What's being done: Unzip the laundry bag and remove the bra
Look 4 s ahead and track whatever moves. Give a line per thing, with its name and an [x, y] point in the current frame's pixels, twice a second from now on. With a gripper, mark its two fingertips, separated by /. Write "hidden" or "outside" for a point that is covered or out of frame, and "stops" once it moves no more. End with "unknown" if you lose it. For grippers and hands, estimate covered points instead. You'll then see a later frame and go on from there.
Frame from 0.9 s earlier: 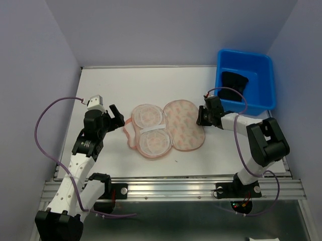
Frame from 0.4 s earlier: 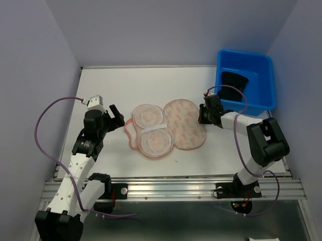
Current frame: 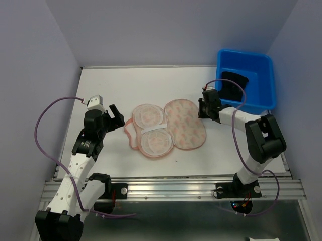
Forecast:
pink patterned mesh laundry bag: [167, 128] [173, 123] [187, 112] [186, 119] [188, 117] stops
robot's left gripper: [107, 121]/[122, 116] [107, 121]/[122, 116] [107, 121]/[122, 116] [107, 121]/[123, 116] [107, 121]/[123, 116] [102, 112]/[118, 107] [86, 124]/[104, 118] [83, 133]/[101, 128] [83, 134]/[102, 129]
robot's right gripper: [199, 114]/[202, 114] [202, 117]/[202, 117] [200, 86]/[200, 86] [179, 116]/[179, 116] [169, 117]/[181, 112] [200, 99]/[219, 97] [249, 118]/[268, 118] [262, 131]/[279, 131] [254, 131]/[272, 131]

